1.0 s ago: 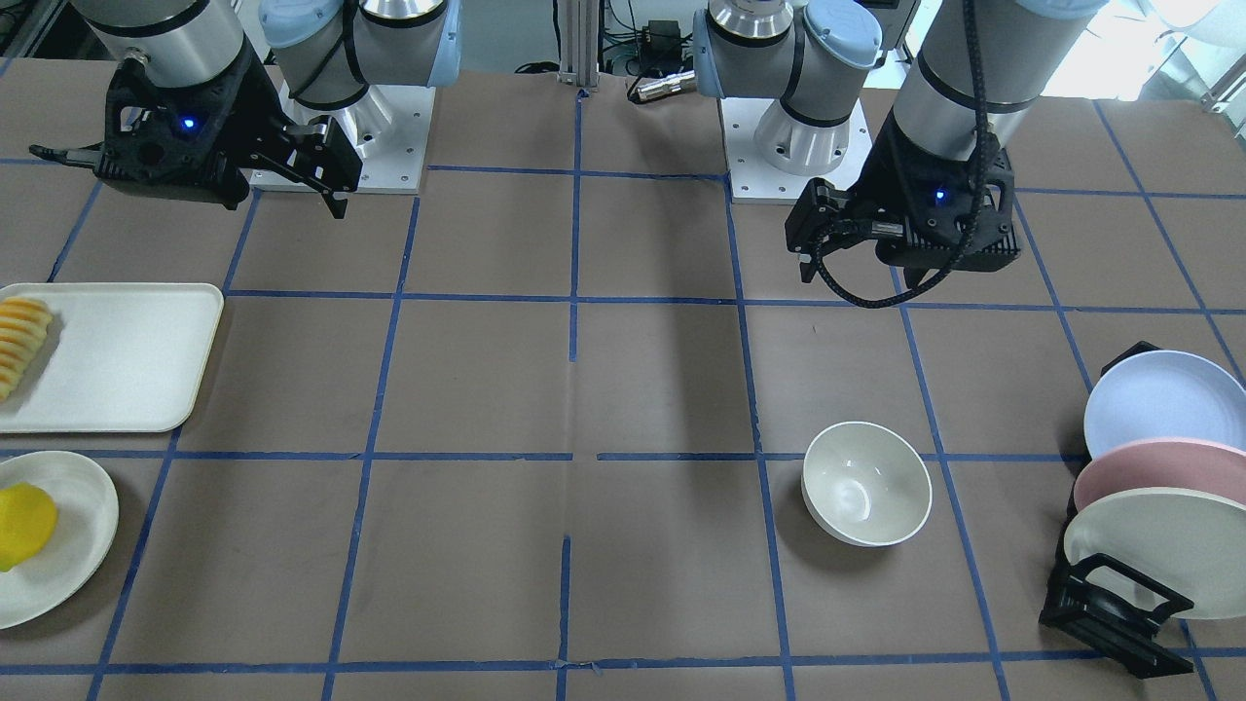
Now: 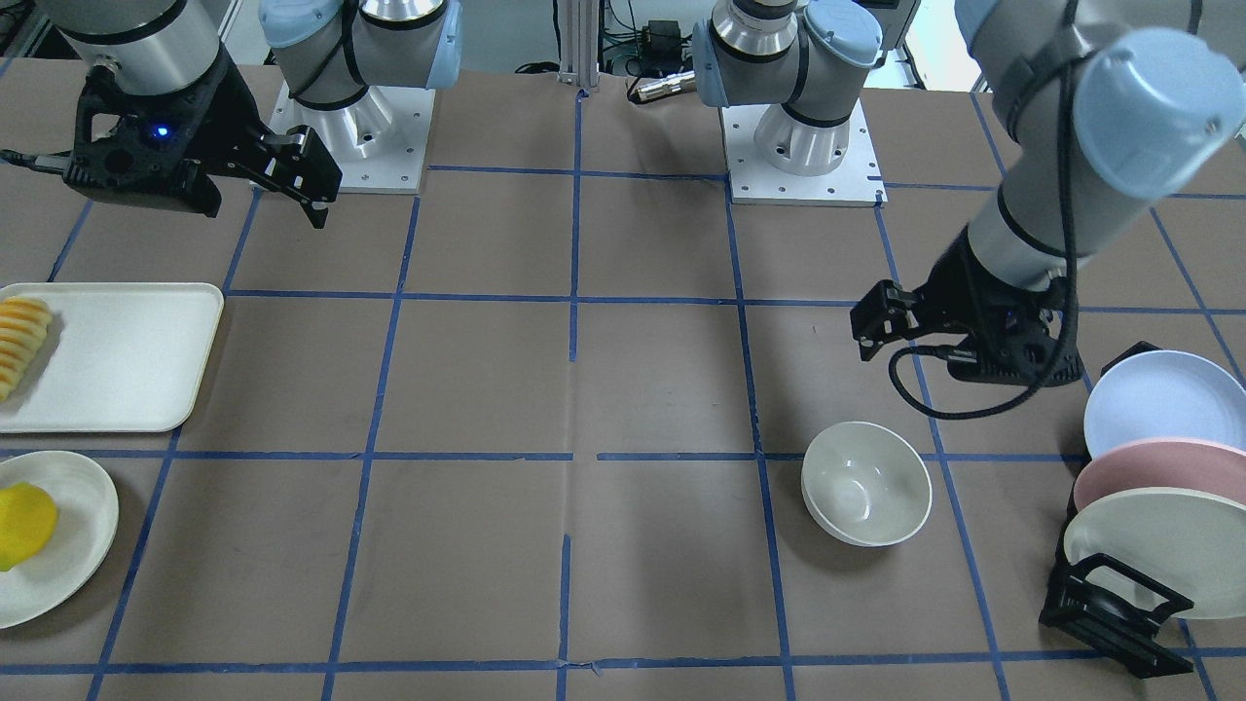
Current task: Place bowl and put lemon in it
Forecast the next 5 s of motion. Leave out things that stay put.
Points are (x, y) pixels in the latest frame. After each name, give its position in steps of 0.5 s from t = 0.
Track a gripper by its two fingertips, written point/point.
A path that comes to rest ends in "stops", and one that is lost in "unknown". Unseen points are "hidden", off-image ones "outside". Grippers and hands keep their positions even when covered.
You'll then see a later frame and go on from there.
white bowl: (866, 483) (866, 483) (866, 483) (853, 483) (826, 483) (781, 479) (692, 466) (602, 453) (577, 450) stops
yellow lemon: (19, 526) (19, 526) (19, 526) (19, 526) (19, 526) (19, 524) (17, 517) (16, 510) (22, 477) (132, 452) (292, 434)
robot's left gripper: (953, 359)/(866, 353) (1002, 471)/(925, 461) (960, 499)/(892, 492) (916, 496)/(890, 494) (907, 496)/(907, 496) (815, 490)/(815, 490) (661, 464)/(661, 464) (645, 461)/(645, 461) (629, 452)/(629, 452) (676, 465)/(640, 463) (828, 419)/(745, 411)
robot's right gripper: (318, 224)/(221, 214) (181, 324)/(89, 303) (107, 436)/(21, 417) (63, 496)/outside (43, 523)/outside (57, 535)/outside (61, 538)/outside (40, 532)/outside (37, 493)/outside (106, 454)/(53, 446) (287, 427)/(231, 418)

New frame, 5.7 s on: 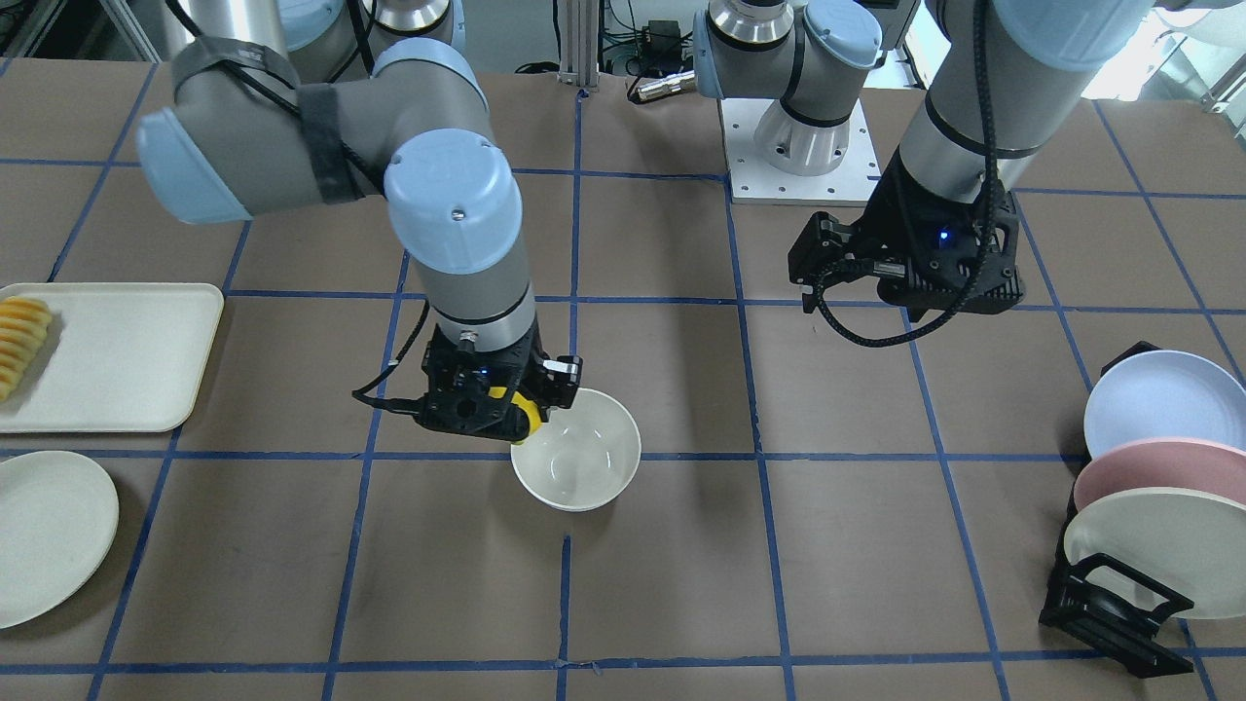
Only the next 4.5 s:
yellow lemon: (514, 409) (553, 441) (568, 457) stops
robot's right gripper: (539, 410)/(486, 404) (590, 454)/(540, 448) (592, 460)/(545, 454) (591, 463)/(544, 457) (600, 456)/(530, 447) (508, 400)/(423, 385) (354, 293)/(262, 275) (308, 247)/(215, 229) (309, 230)/(215, 211) (312, 230)/(218, 212)

